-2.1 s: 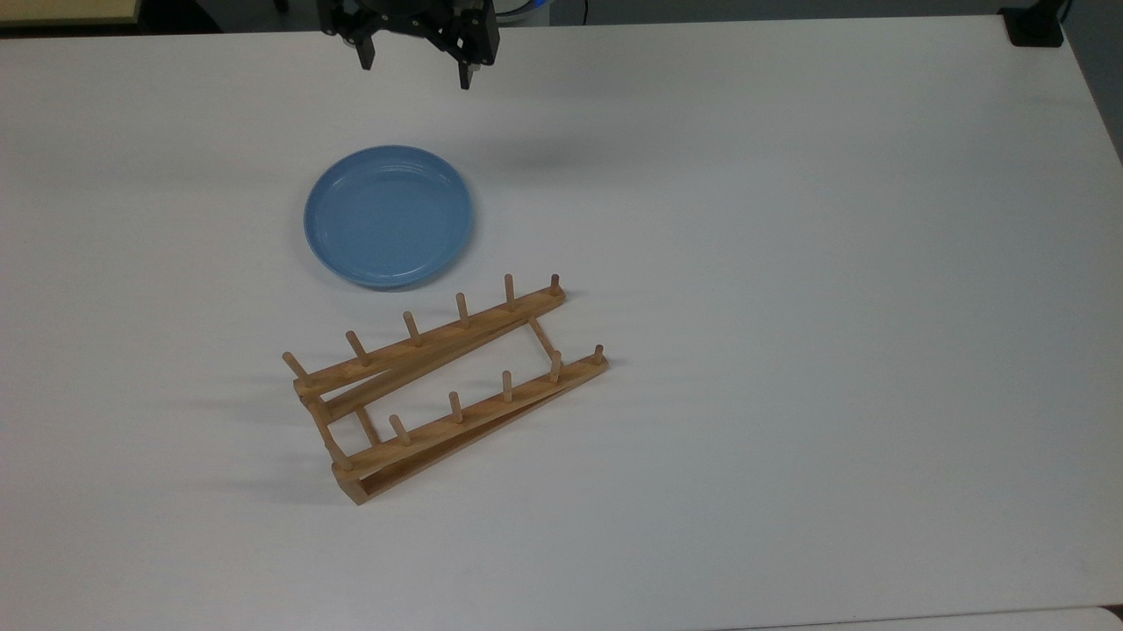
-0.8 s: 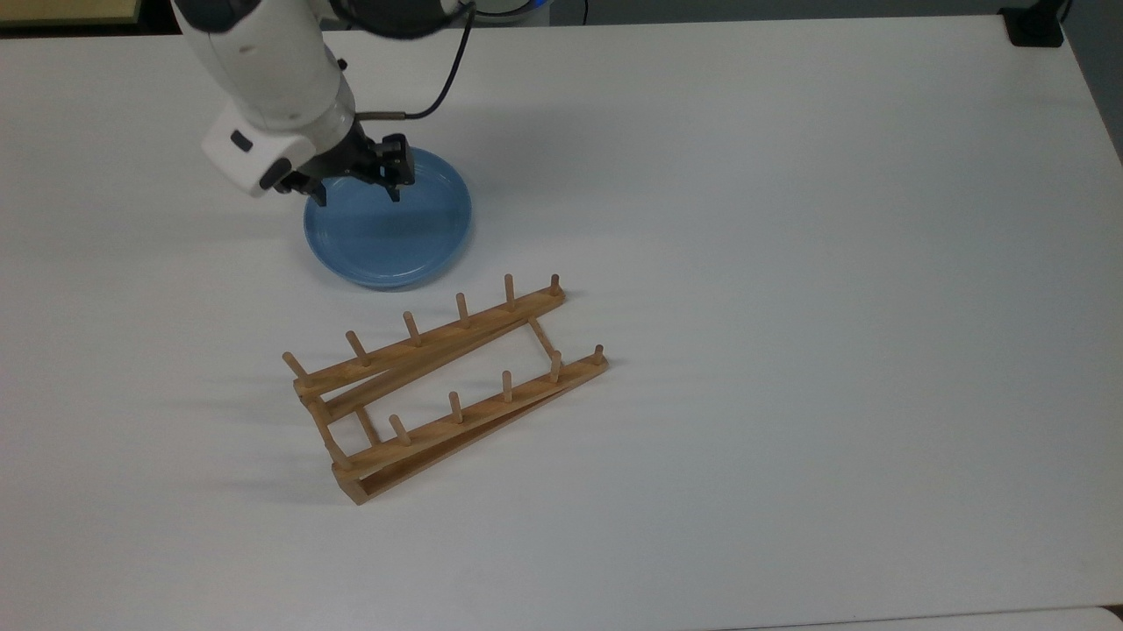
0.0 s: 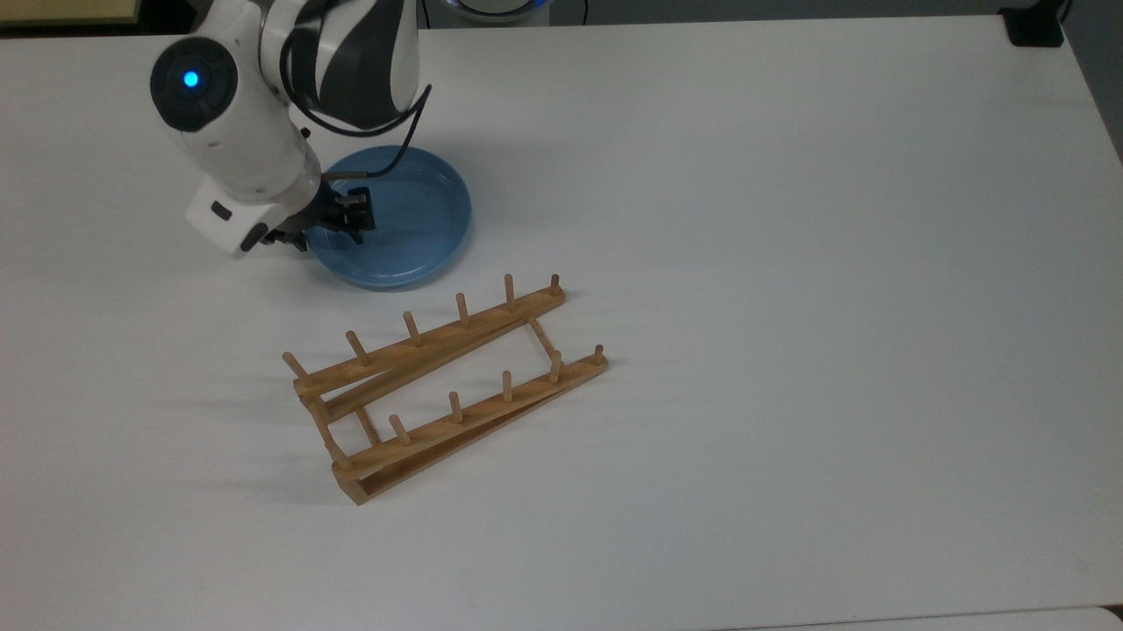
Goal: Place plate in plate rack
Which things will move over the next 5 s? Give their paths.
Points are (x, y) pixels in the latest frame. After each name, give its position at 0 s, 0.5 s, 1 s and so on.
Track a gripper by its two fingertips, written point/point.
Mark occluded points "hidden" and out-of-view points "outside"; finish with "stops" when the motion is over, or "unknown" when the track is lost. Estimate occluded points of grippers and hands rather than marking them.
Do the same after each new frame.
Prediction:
blue plate: (388, 217) (404, 232) (385, 233) (345, 205) (368, 237) (459, 295) (462, 312) (475, 315) (497, 311) (484, 302) (481, 291)
gripper: (305, 242)/(357, 235) (328, 249)/(339, 247) (301, 236)/(308, 234) (239, 189)/(244, 188) (254, 209)/(260, 209) (376, 260)/(382, 261) (385, 273)/(391, 273) (398, 276)/(403, 277) (434, 282)/(439, 283) (420, 277)/(424, 277) (432, 246)/(436, 247)

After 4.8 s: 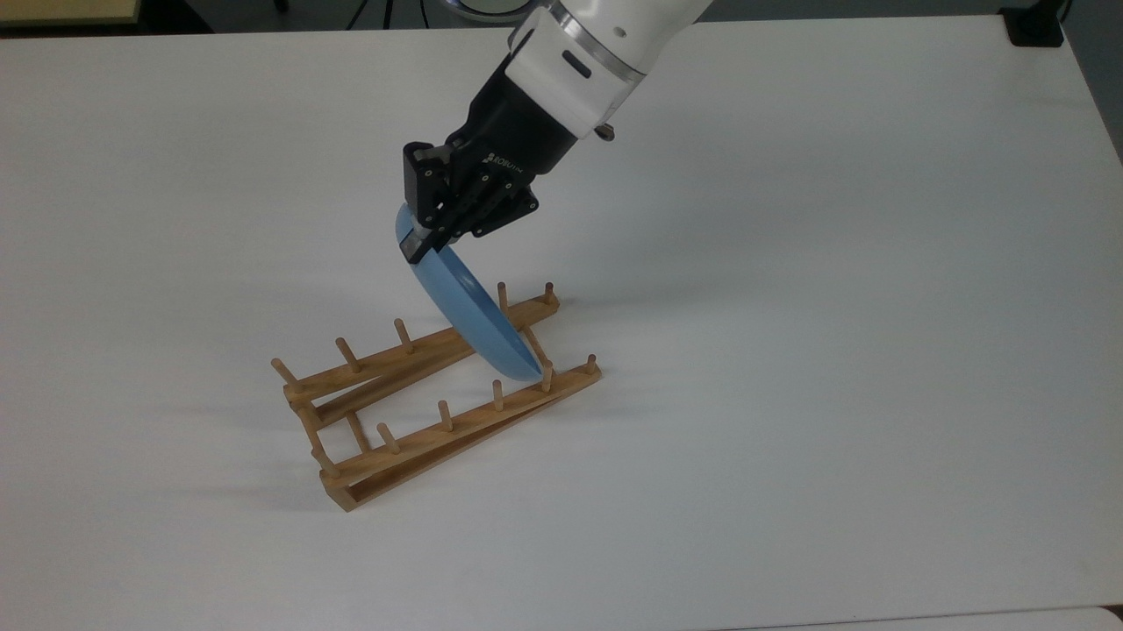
blue plate: (469, 293) (500, 288) (501, 296) (503, 310) (528, 311) (557, 304) (566, 303) (563, 312) stops
gripper: (409, 256)/(413, 257) (453, 246)/(457, 248) (452, 255)/(456, 256) (445, 278)/(466, 283) (465, 266)/(544, 284) (483, 181)/(579, 197) (440, 132)/(537, 149) (420, 109)/(517, 120) (402, 88)/(498, 101) (473, 90)/(565, 103) (636, 153)/(706, 198)

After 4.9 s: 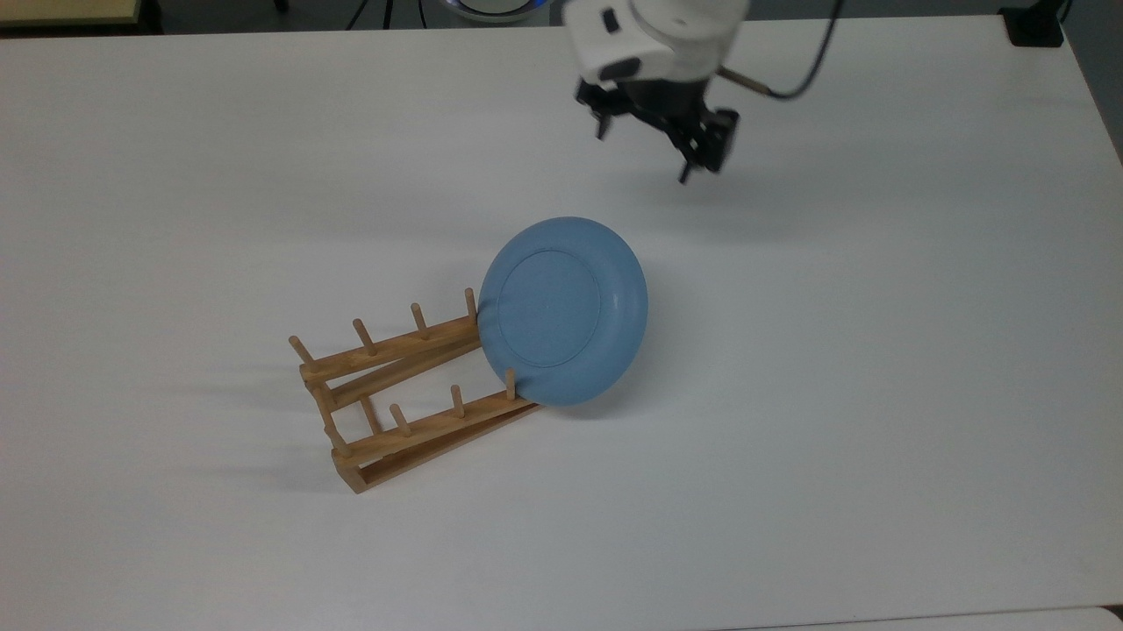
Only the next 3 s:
blue plate: (563, 312) (563, 312) (560, 311) (539, 309) (505, 314) (496, 317) (497, 317)
gripper: (612, 137)/(686, 177) (652, 206)/(709, 261) (607, 228)/(660, 288) (545, 240)/(593, 305) (467, 246)/(506, 316) (482, 244)/(533, 310) (471, 150)/(557, 183)

